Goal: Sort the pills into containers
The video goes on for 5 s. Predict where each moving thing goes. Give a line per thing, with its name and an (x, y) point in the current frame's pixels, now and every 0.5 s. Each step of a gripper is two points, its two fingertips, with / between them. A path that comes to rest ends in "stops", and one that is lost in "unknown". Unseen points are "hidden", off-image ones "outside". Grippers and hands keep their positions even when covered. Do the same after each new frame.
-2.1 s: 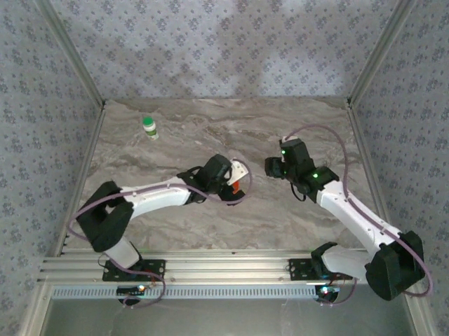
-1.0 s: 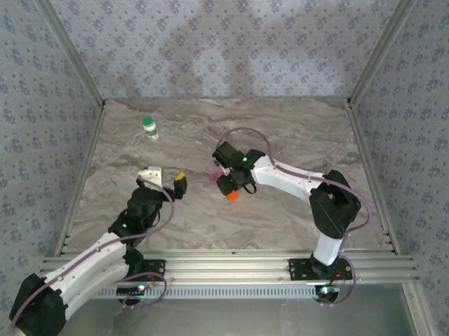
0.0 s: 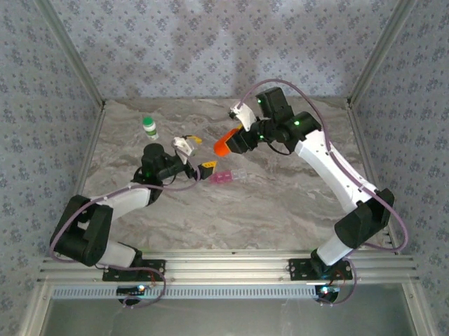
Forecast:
orange pill bottle: (224, 144) (220, 152) (216, 159) (216, 157) (215, 153) (212, 148) (204, 139) (204, 140) (206, 142) (207, 147) (208, 153)
orange bottle cap: (235, 135) (230, 142) (226, 148) (226, 147) (223, 143) (218, 137) (207, 127) (205, 128) (207, 132) (211, 137) (215, 142)
robot's left gripper: (201, 142)/(215, 161) (216, 149)/(222, 171) (220, 153)/(224, 173) (221, 157)/(224, 172) (221, 158)/(223, 171) (213, 149)/(219, 161) (200, 140)/(210, 147) (202, 141)/(212, 148) (203, 143)/(213, 150) (210, 148)/(216, 159) (215, 155)/(217, 168)
robot's right gripper: (227, 143)/(235, 134) (221, 152)/(224, 140) (220, 160)/(222, 148) (219, 161)/(222, 149) (220, 161)/(222, 148) (225, 139)/(238, 123) (209, 115)/(228, 112) (198, 119)/(216, 117) (200, 128)/(211, 127) (208, 139)/(213, 133) (213, 153)/(212, 142)

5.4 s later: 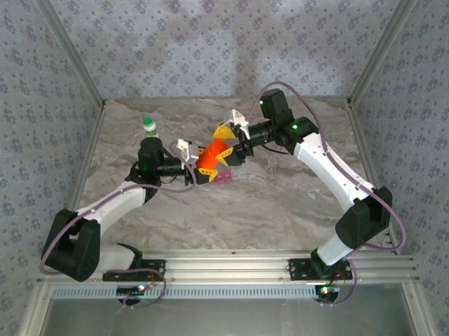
orange pill bottle: (209, 157) (210, 149) (208, 137) (206, 136) (208, 141) (209, 151) (211, 155) (212, 153) (209, 147) (207, 141) (209, 142)
orange bottle cap: (218, 146) (218, 137) (215, 125) (208, 126) (211, 129) (217, 139) (220, 143) (221, 143) (216, 136) (211, 129) (214, 132)
robot's left gripper: (216, 158)/(217, 171) (212, 147)/(216, 160) (207, 136)/(216, 146) (203, 133)/(214, 142) (205, 136)/(214, 145) (215, 150)/(219, 162) (218, 154)/(220, 168) (218, 152)/(220, 165) (203, 139)/(211, 149) (204, 142)/(214, 151) (205, 145)/(215, 153)
robot's right gripper: (217, 158)/(215, 139) (220, 154)/(223, 130) (206, 111)/(227, 102) (200, 119)/(219, 115) (201, 123)/(210, 120) (208, 147)/(210, 136) (215, 159)/(214, 140) (222, 156)/(224, 134) (218, 135)/(232, 115) (213, 123)/(233, 115) (215, 120)/(235, 116)

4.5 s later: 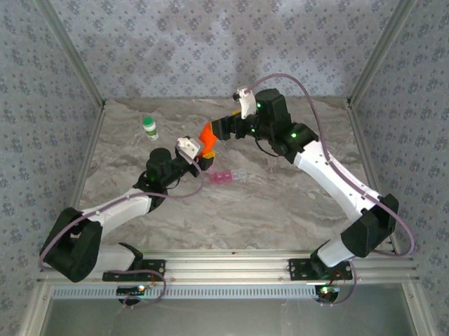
orange pill bottle: (207, 141) (209, 142) (210, 144) (210, 146) (210, 148) (210, 155) (214, 158) (217, 161) (213, 165) (203, 173) (194, 176)
orange bottle cap: (211, 129) (214, 132) (213, 134) (212, 136) (216, 137) (220, 142) (227, 144) (235, 143) (244, 130) (249, 147) hidden
robot's left gripper: (204, 142)/(214, 151) (205, 145)/(215, 153) (206, 145)/(216, 154) (205, 146)/(215, 154) (208, 147)/(217, 157) (213, 152)/(218, 165) (219, 154)/(223, 168) (220, 158)/(223, 172) (209, 164)/(216, 175) (198, 176)/(207, 185) (188, 181)/(198, 188)
robot's right gripper: (213, 123)/(233, 115) (215, 120)/(235, 116) (205, 126)/(224, 124) (206, 134)/(219, 133) (209, 136)/(218, 134) (213, 151)/(215, 139) (225, 157)/(222, 143) (227, 156)/(224, 142) (234, 135)/(239, 122) (242, 152)/(251, 145) (234, 159)/(243, 154)

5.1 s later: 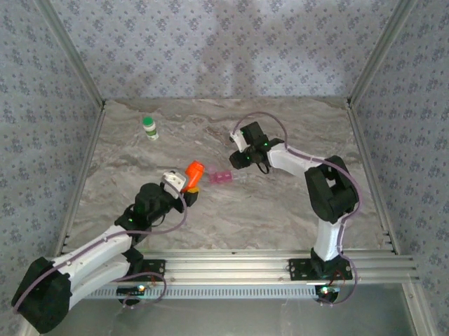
orange pill bottle: (192, 176) (191, 178) (194, 182) (199, 183) (201, 180) (202, 180) (204, 179) (206, 179) (207, 179) stops
robot's left gripper: (187, 180)/(197, 187) (185, 182)/(195, 189) (186, 190)/(196, 196) (191, 191)/(201, 197) (192, 187)/(202, 193) stops
robot's right gripper: (234, 160)/(243, 155) (240, 165)/(249, 159) (242, 166)/(252, 161) (248, 162)/(258, 158) stops

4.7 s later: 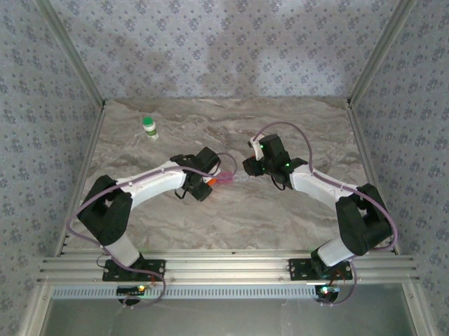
orange pill bottle: (209, 180) (211, 180) (212, 179) (210, 177) (209, 177) (206, 176) (203, 172) (202, 167) (202, 162) (201, 157) (206, 162)
robot's left gripper: (194, 184)/(203, 193) (194, 184)/(202, 193) (195, 182)/(202, 192) (191, 178)/(199, 188) (192, 178)/(200, 188) (191, 180)/(200, 189) (191, 178)/(201, 186) (190, 156)/(201, 166) (197, 150)/(208, 161) (203, 150)/(212, 163) (208, 157)/(216, 171)
robot's right gripper: (247, 163)/(257, 159) (247, 164)/(257, 159) (246, 164)/(256, 160) (245, 166)/(255, 161) (244, 167)/(254, 163) (243, 168)/(253, 163) (242, 169)/(252, 164) (232, 147)/(241, 140) (213, 143)/(216, 128) (208, 152)/(210, 139) (210, 165)/(209, 151)

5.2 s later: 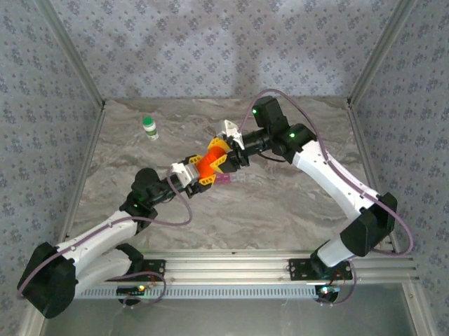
orange pill bottle: (208, 164) (205, 158) (202, 153) (203, 152) (210, 155) (217, 158) (216, 155) (215, 152) (214, 156) (213, 163) (214, 166)
orange bottle cap: (217, 154) (213, 148) (210, 142) (210, 141) (219, 146) (227, 151) (226, 148) (224, 144) (223, 148) (223, 156) (223, 161)
robot's left gripper: (208, 160)/(215, 173) (203, 158)/(212, 169) (199, 149)/(209, 160) (200, 147)/(210, 158) (203, 147)/(212, 158) (214, 153)/(223, 165) (216, 152)/(224, 164) (214, 150)/(223, 163) (210, 154)/(218, 167) (213, 159)/(219, 173) (214, 161)/(219, 175)
robot's right gripper: (211, 167)/(209, 154) (204, 157)/(207, 149) (202, 141)/(210, 140) (203, 140)/(213, 139) (204, 138)/(215, 138) (205, 135)/(219, 135) (214, 127)/(228, 129) (241, 108)/(253, 108) (250, 131)/(252, 115) (235, 164)/(228, 143) (228, 170)/(219, 152)

